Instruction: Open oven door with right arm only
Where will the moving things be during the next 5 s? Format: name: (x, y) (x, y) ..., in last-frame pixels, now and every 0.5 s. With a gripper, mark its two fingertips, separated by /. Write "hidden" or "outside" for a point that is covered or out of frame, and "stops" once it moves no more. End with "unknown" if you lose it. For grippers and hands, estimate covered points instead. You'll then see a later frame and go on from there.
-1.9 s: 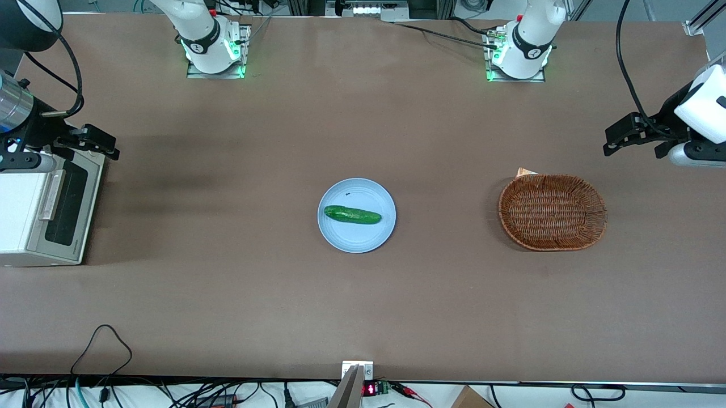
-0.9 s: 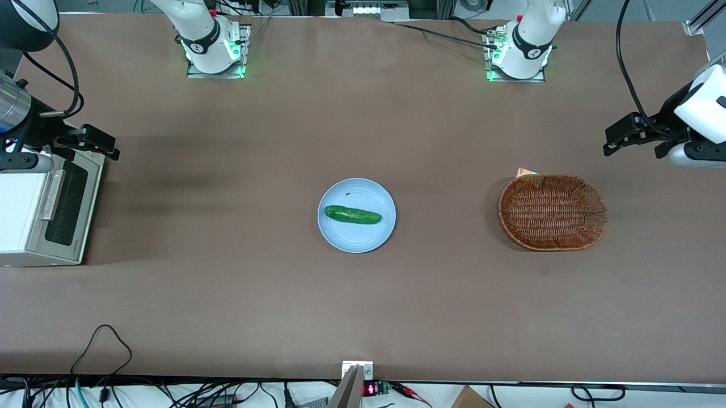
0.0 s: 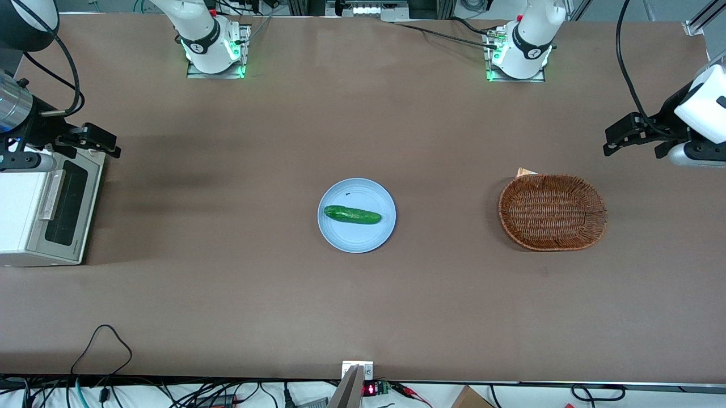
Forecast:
gripper: (76, 155)/(117, 154) (89, 156)/(112, 156) (102, 157)/(103, 157) (99, 148)/(99, 148) (78, 154)/(79, 154) (35, 168)/(37, 169) (43, 191)/(44, 191) (43, 196)/(44, 196) (45, 198)/(46, 198) (48, 198)/(49, 198) (64, 199)/(64, 199)

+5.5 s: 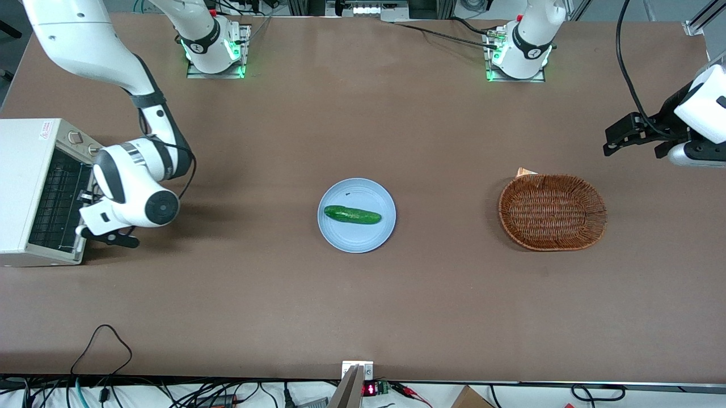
toaster oven door: (91, 204) (98, 207) (105, 209) (112, 212) stops
gripper: (96, 204)/(97, 204) (117, 208)/(117, 208) (137, 214)/(137, 214) (144, 215)/(144, 215) (150, 212)/(150, 212) (163, 209)/(163, 209) (150, 196)/(170, 200) (128, 172)/(166, 180) (98, 149)/(137, 156) (104, 159)/(143, 161) (98, 157)/(137, 157)

